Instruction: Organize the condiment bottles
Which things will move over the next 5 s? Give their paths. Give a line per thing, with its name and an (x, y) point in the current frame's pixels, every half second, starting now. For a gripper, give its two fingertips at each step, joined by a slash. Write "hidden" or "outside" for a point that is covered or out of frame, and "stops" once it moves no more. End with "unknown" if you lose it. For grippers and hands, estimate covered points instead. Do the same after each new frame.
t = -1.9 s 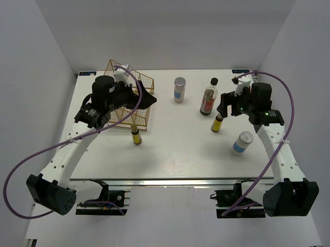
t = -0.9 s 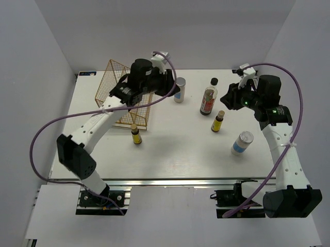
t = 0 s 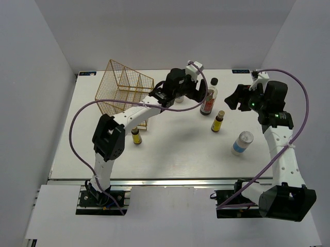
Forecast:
tall red-label bottle: (209, 98) (209, 98) (209, 98) (209, 98) (209, 98) (209, 97) (201, 89) (178, 63) (133, 61) (113, 70) (109, 76)
robot's left gripper: (197, 86)/(208, 94) (206, 85)/(216, 93) (210, 77)/(220, 83) (211, 77)/(220, 83) (214, 80)/(219, 84) (212, 79)/(217, 82) (209, 69)/(214, 72) (191, 36)/(198, 39) (124, 30)/(132, 30) (101, 41)/(109, 41) (95, 47)/(102, 46)
robot's right gripper: (226, 99)/(237, 99) (226, 99)/(237, 99) (226, 100)/(237, 100) (226, 100)/(237, 100) (226, 100)/(237, 100) (226, 100)/(237, 100) (223, 102)/(238, 101) (228, 103)/(230, 103) stops

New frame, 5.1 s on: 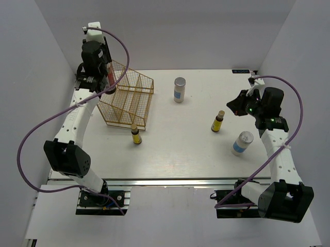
tall red-label bottle: (109, 76) (111, 89) (113, 96) stops
robot's left gripper: (96, 49)/(103, 48) (103, 68)/(110, 67) (104, 75)/(111, 74) (103, 77)/(113, 75) (98, 69)/(114, 66) (103, 54)/(104, 54) (127, 99)/(138, 98) (140, 120)/(152, 120) (158, 102)/(170, 104) (160, 105)/(172, 108) (158, 107)/(170, 111)
robot's right gripper: (228, 103)/(228, 103) (228, 104)/(228, 104) (228, 104)/(228, 104) (228, 104)/(228, 104) (221, 105)/(229, 103) (209, 102)/(218, 96) (199, 103)/(209, 96) (219, 101)/(233, 97) (227, 105)/(242, 99) (238, 129)/(255, 125) (239, 139)/(255, 135)

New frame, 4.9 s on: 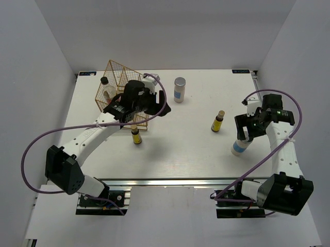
blue-label shaker with silver lid: (242, 143) (240, 143) (224, 140) (207, 137) (163, 99) (138, 83) (128, 83) (127, 89) (128, 94) stops
robot's left gripper: (158, 106)/(170, 110) (155, 107)/(167, 110) (148, 91)/(163, 94) (126, 73)/(143, 76) (107, 87)/(124, 86) (106, 94)/(123, 91) (104, 98)/(121, 95) (105, 99)/(122, 96) (105, 101)/(122, 97) (107, 102)/(124, 98) (118, 99)/(130, 97)
robot's right gripper: (239, 138)/(255, 134) (240, 141)/(251, 139) (236, 144)/(244, 136) (209, 136)/(213, 128) (160, 88)/(165, 79) (135, 79)/(141, 70) (123, 81)/(129, 72) (123, 86)/(129, 77) (125, 95)/(131, 86) (123, 93)/(131, 81) (156, 56)/(162, 49)

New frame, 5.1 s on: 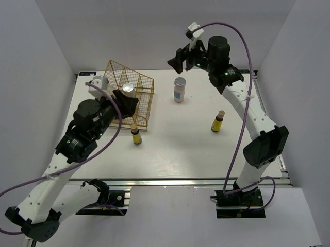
blue-label shaker with silver lid: (179, 90) (179, 90) (179, 90) (179, 90) (179, 89) (178, 90) (177, 94) (166, 85) (139, 97) (126, 96) (125, 102)
robot's left gripper: (126, 99)/(137, 98) (152, 93)/(167, 95) (169, 89)/(182, 92) (172, 84)/(185, 88) (173, 79)/(185, 82) (175, 79)/(185, 82) (174, 82)/(184, 85) (159, 70)/(171, 73) (132, 83)/(145, 85) (117, 83)/(130, 84) (119, 92)/(131, 93)
robot's right gripper: (168, 61)/(179, 52) (198, 76)/(201, 75) (215, 78)/(220, 77) (214, 84)/(220, 82) (215, 86)/(221, 85) (215, 87)/(222, 85) (215, 87)/(222, 86) (215, 88)/(221, 87) (213, 90)/(218, 89) stops

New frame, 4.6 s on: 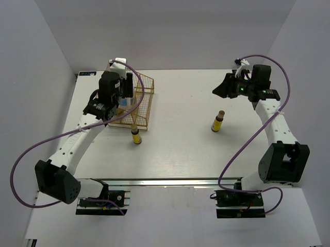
blue-label shaker with silver lid: (124, 96) (125, 103) (126, 109) stops
small yellow-label bottle: (218, 121) (218, 121) (218, 121) (218, 121) (218, 121) (218, 121) (218, 120) (204, 113) (159, 87) (148, 89) (145, 93)
robot's left gripper: (117, 84)/(130, 85) (119, 93)/(131, 94) (118, 94)/(133, 95) (128, 82)/(129, 83) (127, 97)/(137, 100) (130, 112)/(140, 113) (130, 115)/(140, 117) (129, 118)/(140, 119) (123, 122)/(135, 124) (122, 126)/(133, 127) (121, 129)/(133, 130)
robot's right gripper: (213, 91)/(219, 90) (213, 91)/(219, 90) (211, 93)/(218, 91) (209, 98)/(212, 96) (216, 110)/(226, 104) (219, 116)/(228, 111) (219, 114)/(224, 112) (206, 104)/(210, 101) (159, 80)/(162, 77) (145, 82)/(148, 78) (143, 89)/(146, 85)

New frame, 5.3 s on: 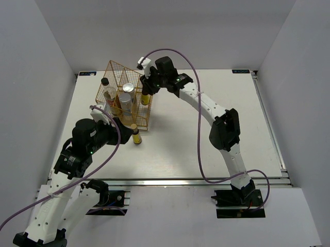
small yellow-label bottle: (136, 135) (136, 135) (136, 135) (136, 135) (136, 135) (137, 135) (145, 129) (147, 113) (142, 96) (140, 105) (140, 107)
robot's left gripper: (121, 129)/(133, 130) (121, 131)/(133, 132) (122, 132)/(135, 132) (124, 130)/(137, 130) (128, 128)/(139, 129) (131, 125)/(137, 126) (141, 122)/(146, 124) (147, 92)/(153, 94) (138, 84)/(144, 85) (137, 94)/(143, 95) (138, 96)/(146, 97)
robot's right gripper: (143, 90)/(146, 86) (141, 92)/(145, 88) (139, 93)/(146, 84) (164, 86)/(170, 77) (175, 99)/(180, 91) (176, 99)/(181, 91) (183, 97)/(183, 97) (187, 99)/(187, 99) (192, 104)/(192, 104) stops

